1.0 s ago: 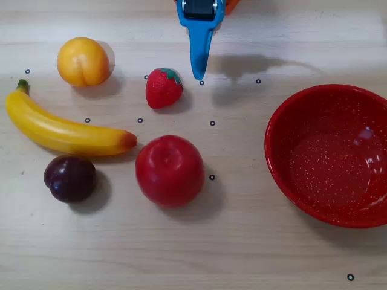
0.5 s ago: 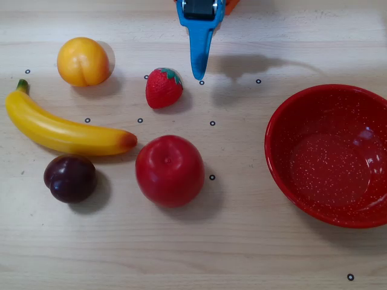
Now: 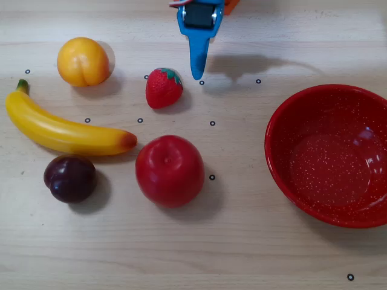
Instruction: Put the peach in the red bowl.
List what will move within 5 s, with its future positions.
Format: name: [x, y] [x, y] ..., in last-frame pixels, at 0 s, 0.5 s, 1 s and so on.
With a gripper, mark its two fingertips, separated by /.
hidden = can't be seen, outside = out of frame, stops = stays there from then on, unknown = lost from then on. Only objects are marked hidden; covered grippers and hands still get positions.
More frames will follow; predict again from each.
blue gripper: [197, 79]/[198, 72] [158, 78]/[161, 63] [119, 77]/[124, 53] [76, 91]/[84, 45] [63, 89]/[70, 34] [71, 86]/[80, 31] [74, 90]/[84, 36] [77, 93]/[87, 40] [81, 95]/[89, 43] [85, 98]/[90, 44] [88, 96]/[91, 44]

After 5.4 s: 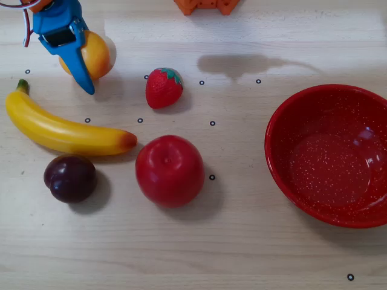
yellow-orange peach: [85, 55] [85, 50] [80, 41] [64, 28] [126, 40] [277, 60] [295, 109] [313, 159] [316, 176] [315, 176] [319, 179]
blue gripper: [91, 94]/[91, 45] [88, 85]/[90, 39] [79, 74]/[84, 32] [57, 62]/[70, 19] [114, 75]/[129, 25] [277, 89]/[276, 41] [306, 108]/[299, 76] [335, 126]/[323, 112] [288, 98]/[280, 91] [219, 70]/[218, 63] [203, 80]/[204, 74]

